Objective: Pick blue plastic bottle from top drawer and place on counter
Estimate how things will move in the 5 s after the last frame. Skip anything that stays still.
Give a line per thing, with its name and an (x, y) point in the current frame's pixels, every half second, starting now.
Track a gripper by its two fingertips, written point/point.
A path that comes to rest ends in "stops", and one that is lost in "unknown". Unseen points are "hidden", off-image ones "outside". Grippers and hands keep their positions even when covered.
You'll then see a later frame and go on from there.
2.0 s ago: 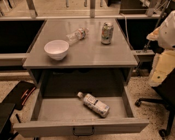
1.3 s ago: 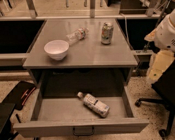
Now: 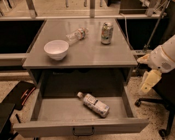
gripper with yellow fingers: (141, 94)/(137, 60) (135, 103)/(131, 69) (126, 114)/(122, 79) (121, 115)/(120, 79) (105, 116)/(112, 80) (101, 114)/(109, 79) (95, 116)/(104, 82) (88, 118)/(97, 85) (85, 117)/(97, 85) (86, 120)/(100, 87) (87, 118)/(99, 86)

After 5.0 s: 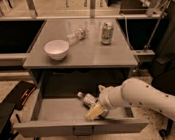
gripper with yellow fingers: (87, 118)/(99, 86) (86, 113)/(98, 84) (84, 115)/(96, 84) (82, 119)/(96, 85) (83, 119)/(98, 85) (78, 114)/(91, 83) (76, 110)/(88, 82) (80, 112)/(93, 84) (81, 112)/(94, 84) (79, 116)/(92, 88) (78, 116)/(90, 90)

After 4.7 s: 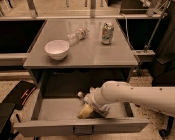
blue-labelled plastic bottle: (95, 105) (95, 105) (94, 106) (91, 106) (85, 102) (77, 97) (69, 91) (77, 70) (81, 58) (84, 51) (91, 39)
gripper with yellow fingers: (78, 117)/(91, 89) (78, 115)/(89, 90) (80, 110)/(86, 94) (78, 108)/(83, 95) (71, 104)/(76, 91) (61, 100)/(68, 86) (52, 96)/(60, 81) (60, 75)/(67, 59) (63, 62)/(70, 46) (67, 56)/(73, 39) (76, 43)/(80, 28)

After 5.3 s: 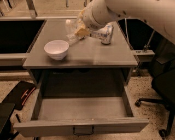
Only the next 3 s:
blue-labelled plastic bottle: (88, 29) (98, 35) (100, 40) (100, 43) (99, 47) (100, 46) (101, 46)
gripper with yellow fingers: (75, 34)/(79, 18) (82, 38)/(88, 24) (85, 42)/(91, 29) (85, 45)/(91, 33) (86, 49)/(91, 37) (86, 51)/(93, 35) (85, 54)/(94, 32)

